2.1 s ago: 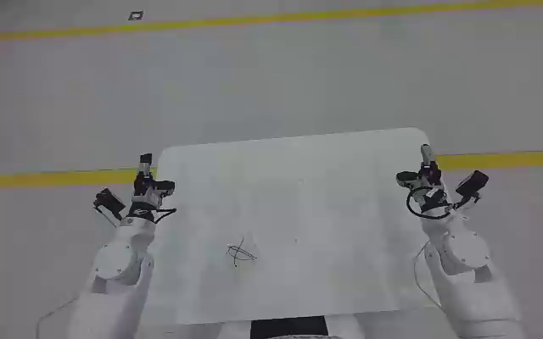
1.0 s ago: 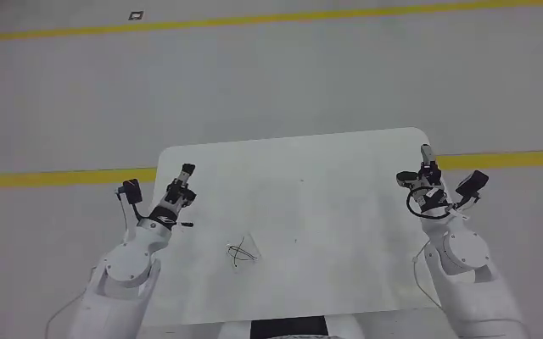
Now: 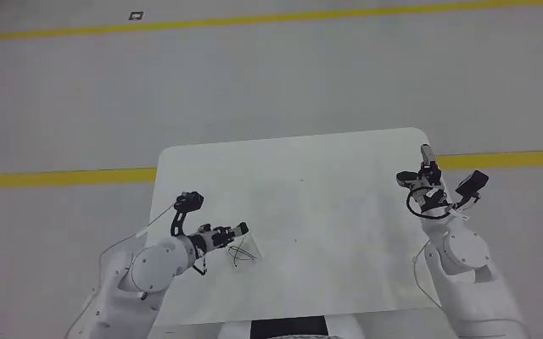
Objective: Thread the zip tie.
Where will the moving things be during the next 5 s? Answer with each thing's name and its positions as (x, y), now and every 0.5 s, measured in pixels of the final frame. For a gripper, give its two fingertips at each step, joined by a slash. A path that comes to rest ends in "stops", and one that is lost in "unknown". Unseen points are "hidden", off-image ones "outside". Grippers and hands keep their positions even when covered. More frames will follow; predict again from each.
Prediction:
robot's left gripper: (207, 234)/(246, 227) (210, 235)/(252, 240) (210, 238)/(253, 243) (212, 243)/(256, 258) (216, 241)/(260, 257) (218, 240)/(261, 255) (218, 239)/(261, 253) (218, 239)/(261, 253) (215, 241)/(259, 256) stops

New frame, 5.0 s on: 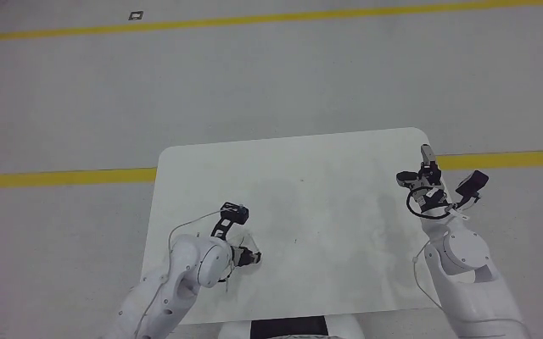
robot's left gripper: (216, 242)/(260, 258) (222, 243)/(250, 253) (236, 247)/(237, 248) (230, 244)/(245, 250) (231, 246)/(246, 252) (233, 248)/(248, 254) (234, 249)/(248, 254) (238, 249)/(248, 253) (243, 250)/(244, 250) (241, 250)/(241, 251) (236, 249)/(247, 252)

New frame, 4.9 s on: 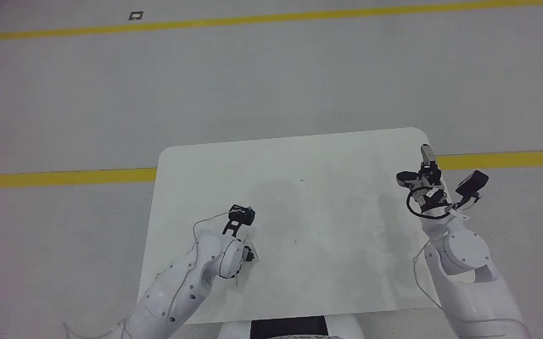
robot's left gripper: (233, 248)/(249, 253) (237, 249)/(247, 253) (238, 249)/(245, 251) (242, 250)/(242, 250) (240, 250)/(241, 251) (238, 249)/(244, 250) (239, 248)/(242, 250) (241, 248)/(241, 248) (238, 247)/(238, 247) (238, 242)/(238, 243) (237, 239)/(238, 239)

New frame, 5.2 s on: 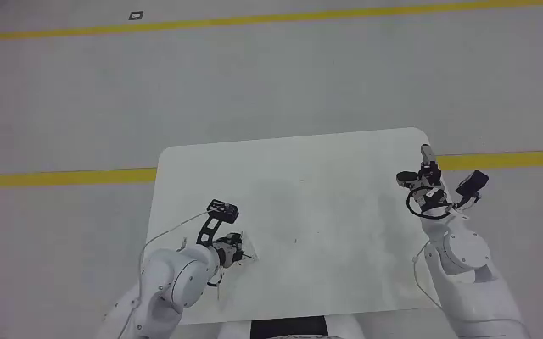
black zip tie: (242, 246) (242, 246) (237, 243) (225, 238) (217, 229) (214, 210) (223, 200) (225, 199) (228, 190) (232, 178) (232, 175)
robot's left gripper: (238, 243)/(238, 243) (238, 243)/(238, 243) (237, 235)/(238, 235) (219, 237)/(220, 237) (217, 230)/(217, 230) (209, 209)/(210, 209) (223, 196)/(224, 195) (223, 196)/(224, 195) (226, 189)/(227, 189) (231, 172)/(231, 172) (231, 172)/(231, 172)
robot's right gripper: (427, 144)/(403, 174) (427, 144)/(403, 174) (427, 144)/(403, 174) (427, 144)/(403, 174) (427, 144)/(403, 174) (427, 144)/(403, 174) (427, 144)/(403, 174) (427, 144)/(403, 174) (427, 144)/(403, 174) (427, 144)/(403, 174) (390, 141)/(383, 161)

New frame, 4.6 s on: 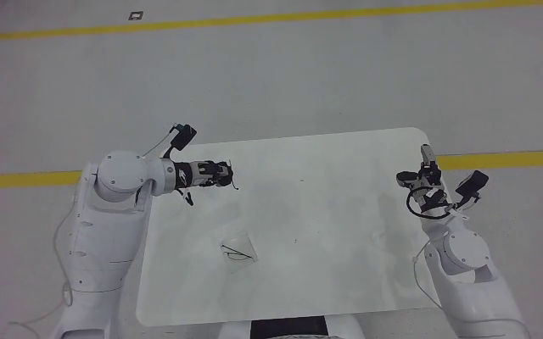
robot's right gripper: (427, 144)/(403, 174) (373, 146)/(375, 158) (340, 163)/(355, 160) (285, 186)/(317, 154) (272, 201)/(304, 160) (253, 224)/(274, 170) (250, 220)/(266, 165) (249, 213)/(259, 159) (242, 219)/(247, 164) (240, 216)/(244, 167) (235, 197)/(236, 181)

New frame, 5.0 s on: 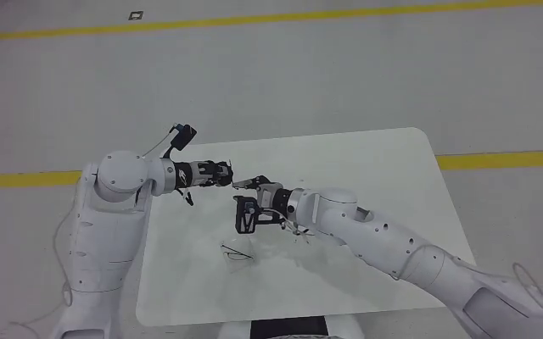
black zip tie: (232, 175) (232, 175) (232, 175) (233, 175) (240, 170) (247, 169) (250, 172) (247, 175) (246, 176) (250, 179) (250, 184)
robot's left gripper: (231, 172)/(231, 172) (231, 172)/(231, 172) (231, 172)/(231, 172) (230, 173)/(232, 172) (213, 181)/(241, 162) (218, 175)/(242, 163) (222, 178)/(237, 167) (232, 182)/(234, 167) (236, 184)/(234, 166) (238, 190)/(230, 169) (244, 192)/(234, 170)
robot's right gripper: (235, 197)/(236, 181) (235, 192)/(236, 185) (237, 188)/(237, 187) (240, 187)/(240, 186) (249, 181)/(250, 180) (251, 178)/(252, 177) (256, 175)/(257, 174) (252, 176)/(252, 176) (255, 176)/(255, 176) (263, 176)/(263, 177) (261, 181)/(261, 182)

